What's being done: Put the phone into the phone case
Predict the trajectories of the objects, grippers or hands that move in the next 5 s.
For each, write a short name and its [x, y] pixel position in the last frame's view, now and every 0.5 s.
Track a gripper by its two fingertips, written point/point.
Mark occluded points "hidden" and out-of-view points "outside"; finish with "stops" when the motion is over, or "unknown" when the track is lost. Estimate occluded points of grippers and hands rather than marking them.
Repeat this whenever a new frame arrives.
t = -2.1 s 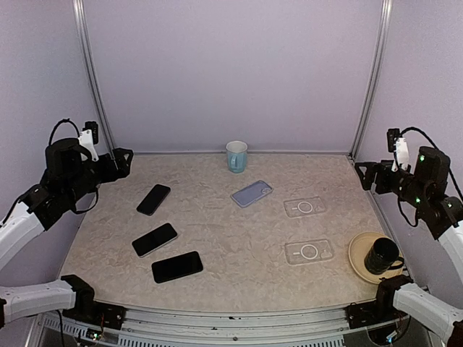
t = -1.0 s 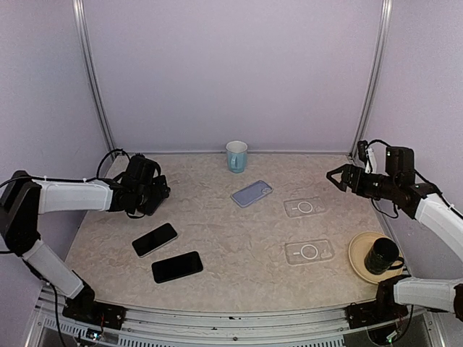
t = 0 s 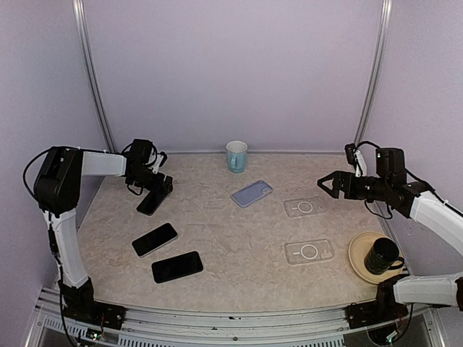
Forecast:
black phone: [153, 200] [153, 200] [153, 200] [154, 200] [162, 202] [174, 207] [189, 205] [219, 215] [246, 223] [258, 225] [259, 225]
robot's left gripper: [150, 184]/[171, 190] [149, 189]/[170, 196] [152, 190]/[170, 196] [155, 190]/[170, 195] [163, 192]/[178, 198] [178, 196]/[192, 204] [194, 190]/[209, 199] [223, 193]/[238, 207] [254, 206]/[268, 225] [264, 207]/[277, 229] [265, 207]/[278, 229]
robot's right gripper: [318, 183]/[337, 185] [317, 183]/[335, 185] [316, 184]/[334, 186] [314, 184]/[333, 186] [314, 185]/[332, 187] [312, 185]/[329, 187] [309, 192]/[327, 194] [303, 193]/[318, 197] [283, 205]/[294, 208] [268, 218]/[275, 221] [266, 219]/[269, 221]

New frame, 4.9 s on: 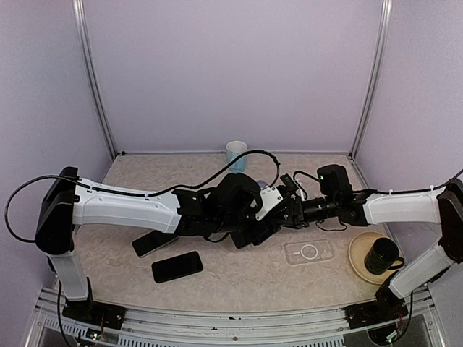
black phone: [259, 225] [259, 225] [259, 226] [266, 218] [275, 208] [281, 200] [283, 196] [273, 200] [269, 200] [268, 201] [260, 204]
robot's left gripper: [265, 207]/[278, 229] [264, 208]/[277, 230] [264, 208]/[277, 230] [257, 206]/[276, 234] [238, 192]/[259, 210] [244, 196]/[258, 202] [254, 199]/[260, 202] [259, 202]/[260, 203] [260, 202]/[260, 203] [259, 203]/[259, 203] [250, 204]/[250, 204]
robot's right gripper: [266, 219]/[270, 221] [266, 219]/[267, 219] [266, 218]/[267, 219] [268, 214]/[269, 215] [286, 202]/[287, 202] [294, 198]/[294, 198] [299, 190]/[298, 190] [286, 196]/[286, 196] [284, 195]/[284, 195] [284, 195]/[283, 194] [280, 184]/[282, 180]

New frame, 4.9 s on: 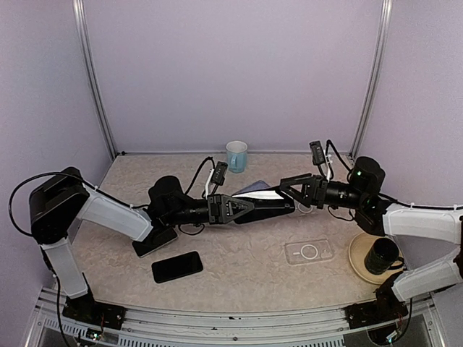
black phone: [263, 205] [241, 195] [224, 193] [212, 200] [207, 202] [204, 201] [198, 202] [197, 206] [200, 208] [206, 212] [220, 216]
lavender phone case: [252, 194] [252, 194] [252, 194] [252, 194] [252, 194] [250, 195] [249, 203] [244, 216] [244, 226] stops
robot's left gripper: [253, 206]/[253, 205] [230, 194]/[231, 193] [217, 195]/[218, 194] [207, 201]/[208, 200] [202, 203]/[203, 202] [200, 201]/[201, 201] [194, 203]/[195, 202] [192, 207]/[193, 206] [195, 209]/[196, 208] [202, 212]/[203, 211] [219, 211]/[220, 210]
robot's right gripper: [281, 186]/[281, 183] [276, 170]/[288, 167] [268, 170]/[277, 170] [262, 173]/[269, 173] [263, 184]/[270, 183] [266, 185]/[267, 185] [266, 197]/[267, 197] [264, 212]/[265, 212] [263, 220]/[266, 220] [256, 211]/[270, 211] [265, 212]/[279, 215]

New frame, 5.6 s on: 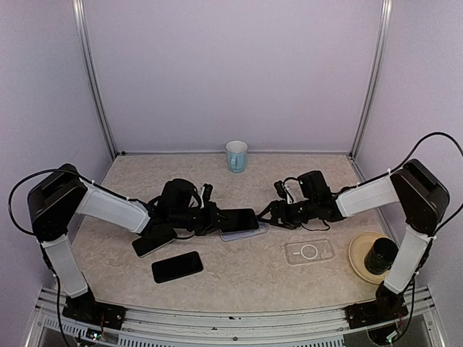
black phone: [237, 220] [238, 221] [240, 221] [241, 222] stops
robot's left gripper: [230, 221]/[232, 220] [232, 222]/[233, 221] [233, 222]/[235, 221] [235, 223]/[236, 222] stops

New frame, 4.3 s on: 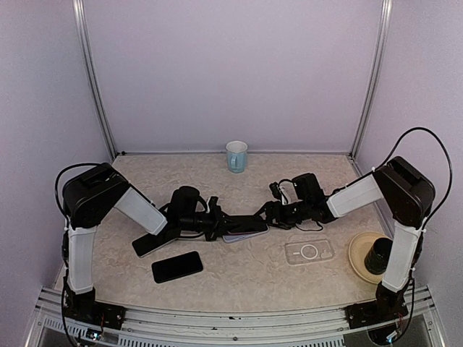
black phone: [245, 225] [243, 225] [241, 226] [241, 225] [244, 221] [248, 219] [251, 217] [254, 215] [254, 214] [254, 213] [253, 210]
lavender phone case: [244, 229] [242, 229] [241, 230] [241, 228] [244, 225] [247, 223] [251, 221] [254, 219] [254, 218] [254, 216] [253, 214]
robot's left gripper: [239, 226]/[239, 225] [237, 226]/[238, 225] [235, 227]/[236, 226] [234, 228]/[235, 226] [238, 220]/[239, 219] [243, 221]/[243, 220] [244, 218]/[245, 217] [246, 217]/[246, 216] [246, 216]/[246, 215] [245, 215]/[247, 212] [238, 207]/[242, 203]
robot's right gripper: [252, 219]/[264, 224] [252, 219]/[264, 224] [254, 217]/[264, 223] [262, 210]/[272, 216] [263, 212]/[271, 218] [263, 212]/[267, 217] [261, 212]/[262, 216] [259, 216]/[260, 219] [260, 216]/[260, 219] [260, 215]/[259, 216] [260, 212]/[259, 213]

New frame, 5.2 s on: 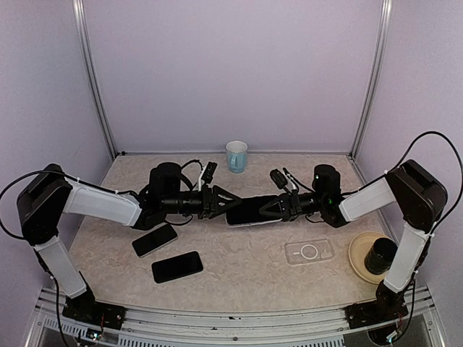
black phone: [253, 210] [255, 208] [257, 198] [258, 196] [259, 195] [260, 194] [259, 188] [260, 190] [260, 193] [260, 192] [260, 200]
lavender phone case: [253, 213] [255, 210] [257, 200] [258, 197] [259, 196] [260, 196] [259, 190] [260, 192] [260, 195] [260, 194] [260, 201]
robot's left gripper: [234, 205]/[239, 200] [228, 200]/[235, 196] [215, 210]/[222, 204] [222, 202]/[227, 195] [227, 202]/[232, 195] [233, 203]/[239, 198] [234, 201]/[240, 196] [237, 206]/[242, 203] [231, 211]/[237, 207] [225, 198]/[229, 194] [227, 203]/[231, 200]
robot's right gripper: [260, 212]/[259, 213] [262, 210]/[261, 211] [264, 200]/[263, 201] [265, 198]/[264, 199] [266, 197]/[265, 198] [266, 196]/[266, 198] [266, 188]/[266, 190] [267, 191]/[266, 193] [267, 195]/[266, 196] [268, 192]/[267, 194] [268, 201]/[267, 202]

